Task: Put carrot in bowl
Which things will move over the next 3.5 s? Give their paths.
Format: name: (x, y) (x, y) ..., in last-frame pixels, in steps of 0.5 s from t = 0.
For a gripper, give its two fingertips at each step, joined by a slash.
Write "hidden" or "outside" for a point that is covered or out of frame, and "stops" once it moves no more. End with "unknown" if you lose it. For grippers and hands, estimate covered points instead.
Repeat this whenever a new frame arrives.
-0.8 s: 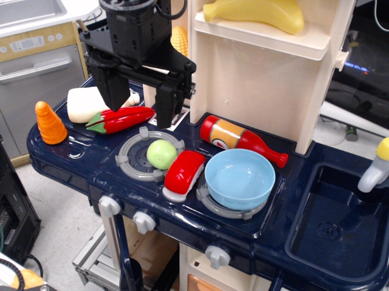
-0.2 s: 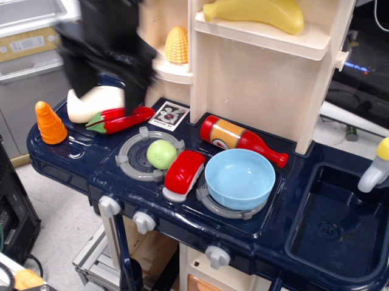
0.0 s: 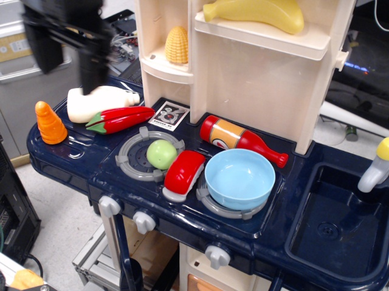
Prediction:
orange toy carrot: (51, 125) (51, 125) (51, 125) (52, 125) (64, 113) (120, 96) (198, 118) (218, 125)
black two-finger gripper: (49, 72)/(89, 93) (29, 78)/(60, 98) (26, 98)/(53, 116) (35, 117)/(55, 130) (48, 107)/(69, 116) (103, 93)/(129, 96) (181, 119)/(214, 113) (202, 130)/(234, 124)

